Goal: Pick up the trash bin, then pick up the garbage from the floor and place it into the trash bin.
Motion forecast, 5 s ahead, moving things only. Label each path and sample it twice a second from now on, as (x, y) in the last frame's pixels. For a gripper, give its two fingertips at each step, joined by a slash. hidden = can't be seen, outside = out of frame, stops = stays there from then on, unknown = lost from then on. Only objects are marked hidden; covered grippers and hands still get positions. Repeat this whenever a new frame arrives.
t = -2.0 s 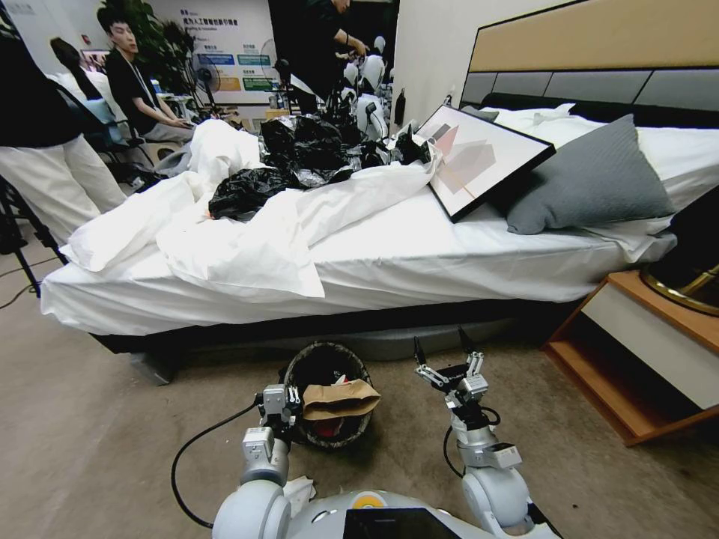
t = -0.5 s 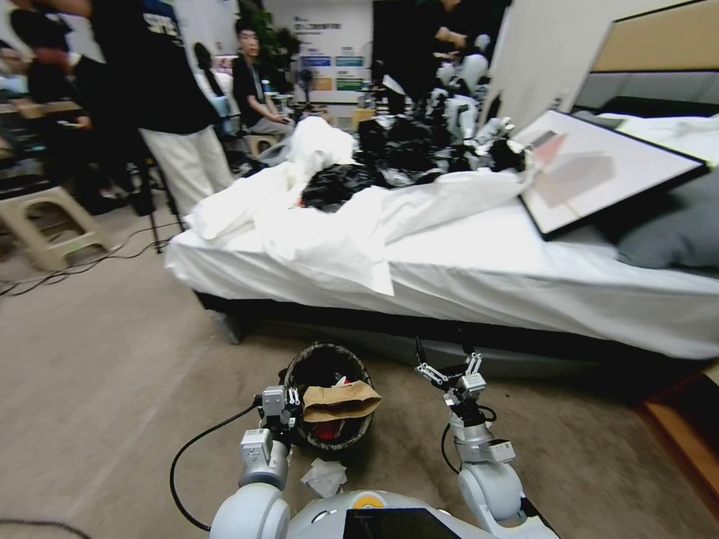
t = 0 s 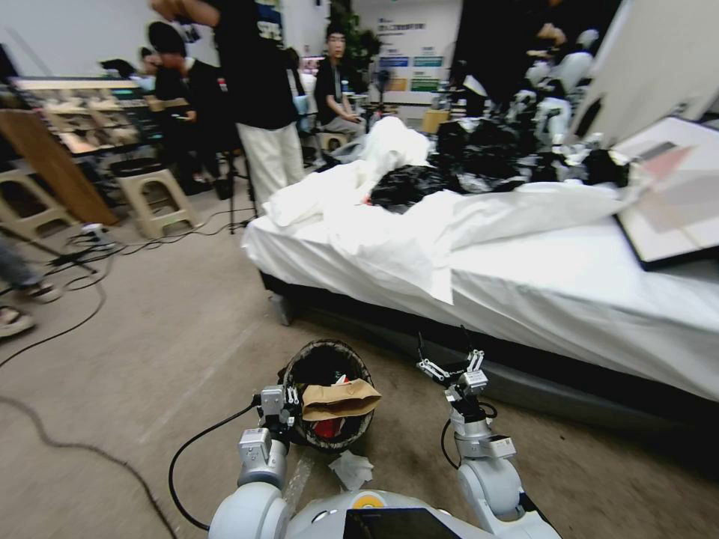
trash bin with black liner: (327, 396) (325, 395) (325, 395) (324, 395) (324, 394) (319, 390) stops
crumpled white tissue: (352, 469) (377, 469) (386, 469) (386, 464) (385, 452) (384, 445) stops
robot's left gripper: (288, 374)/(291, 374) (287, 373)/(290, 373) (286, 373)/(289, 373) (287, 374)/(289, 373) (286, 373)/(289, 373) (279, 367)/(281, 367) (272, 364)/(274, 364) (273, 365)/(276, 365) stops
robot's right gripper: (459, 328)/(418, 335) (458, 327)/(417, 335) (457, 326)/(417, 334) (455, 328)/(414, 336) (456, 325)/(415, 333) (447, 327)/(407, 336) (426, 349)/(393, 363) (413, 396)/(386, 414) (409, 426)/(386, 448) (401, 438)/(380, 462) (393, 435)/(375, 456)

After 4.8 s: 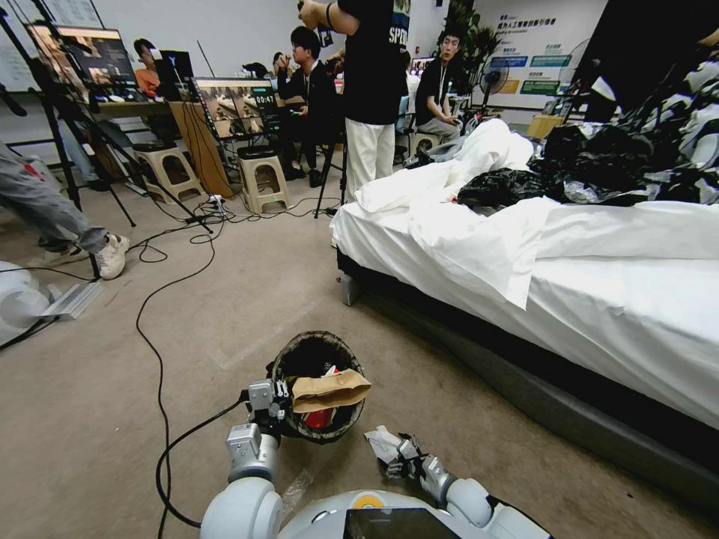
trash bin with black liner: (318, 387) (318, 387) (320, 389) (320, 389) (319, 389) (320, 392) (321, 393) (324, 395) (327, 396) stops
crumpled white tissue: (384, 445) (383, 445) (381, 446) (380, 429) (381, 381) (366, 316) (334, 335) (327, 349) (330, 346) (327, 355) (319, 374)
robot's left gripper: (277, 367)/(280, 367) (277, 368)/(280, 367) (280, 369)/(282, 368) (280, 368)/(282, 368) (279, 369)/(282, 368) (280, 371)/(282, 371) (281, 372)/(284, 372) (284, 373)/(287, 372) (287, 372)/(290, 372) stops
robot's right gripper: (397, 436)/(377, 460) (388, 438)/(377, 451) (385, 446)/(385, 447) (384, 437)/(384, 437) (388, 377)/(388, 378) (372, 304)/(372, 304) (341, 337)/(341, 337) (334, 350)/(334, 350) (337, 347)/(337, 347) (338, 352)/(331, 358) (342, 359)/(321, 381)

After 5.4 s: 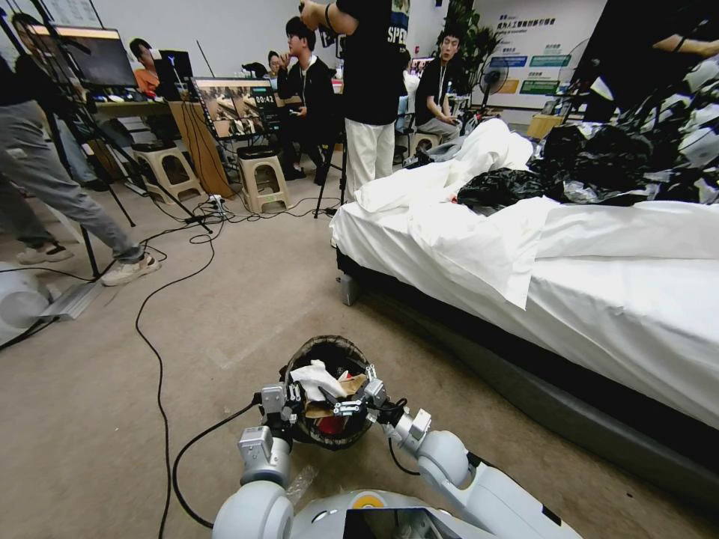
crumpled white tissue: (318, 381) (323, 383) (328, 386) (330, 387) (327, 385) (325, 384) (325, 383) (325, 382) (325, 382) (325, 383) (332, 386)
robot's right gripper: (346, 360)/(319, 389) (358, 345)/(330, 372) (365, 337)/(337, 361) (375, 318)/(341, 344) (430, 316)/(390, 329) (432, 323)/(393, 333) stops

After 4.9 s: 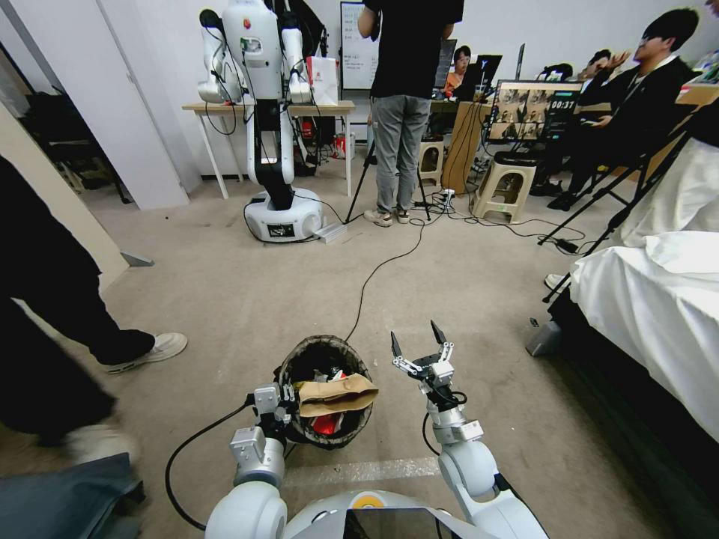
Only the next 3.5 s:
trash bin with black liner: (325, 392) (340, 398) (361, 414) (374, 424) (374, 417) (371, 409) stops
crumpled white tissue: (328, 384) (349, 392) (381, 427) (399, 437) (397, 424) (390, 410) (387, 411) (382, 415)
robot's left gripper: (285, 372)/(287, 371) (299, 377)/(302, 376) (322, 394)/(324, 393) (334, 404)/(336, 403) (334, 394)/(336, 393) (332, 390)/(334, 389) (331, 391)/(335, 389) (326, 392)/(337, 387)
robot's right gripper: (430, 323)/(391, 335) (430, 324)/(391, 335) (438, 320)/(398, 331) (463, 304)/(420, 311) (467, 300)/(422, 309) (463, 302)/(418, 312) (461, 305)/(416, 315) (458, 307)/(414, 317)

